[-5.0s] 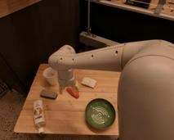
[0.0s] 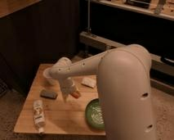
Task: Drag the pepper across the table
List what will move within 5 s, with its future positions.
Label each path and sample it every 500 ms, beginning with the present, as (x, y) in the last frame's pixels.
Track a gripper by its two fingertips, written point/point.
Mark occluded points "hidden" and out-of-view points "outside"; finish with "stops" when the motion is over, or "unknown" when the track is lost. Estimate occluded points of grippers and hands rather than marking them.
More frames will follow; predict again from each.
robot's right gripper: (65, 101)/(79, 94) (65, 102)/(79, 95) (66, 102)/(80, 96) (67, 98)/(80, 92) (68, 96)/(80, 90) (68, 95)/(78, 89) (69, 96)/(78, 91) (73, 94)/(74, 93) stops

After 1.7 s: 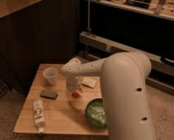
robot's right gripper: (67, 97)/(80, 91) (68, 96)/(79, 89) (68, 96)/(78, 91) (70, 95)/(76, 92) (73, 94)/(74, 93) (73, 94)/(75, 93) stops

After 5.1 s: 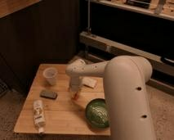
red pepper: (73, 93) (76, 93) (77, 93) (78, 93) (78, 93) (79, 92) (79, 91) (79, 91) (79, 91) stops
robot's right gripper: (74, 94)/(76, 94) (77, 94)/(78, 93) (78, 94)/(79, 93) (79, 94)/(80, 93) (79, 94)/(80, 93) (79, 93)/(80, 92) (80, 92)/(81, 92) (81, 93)/(82, 92) (80, 91)/(81, 91) (78, 91)/(80, 90) (78, 90)/(79, 90)

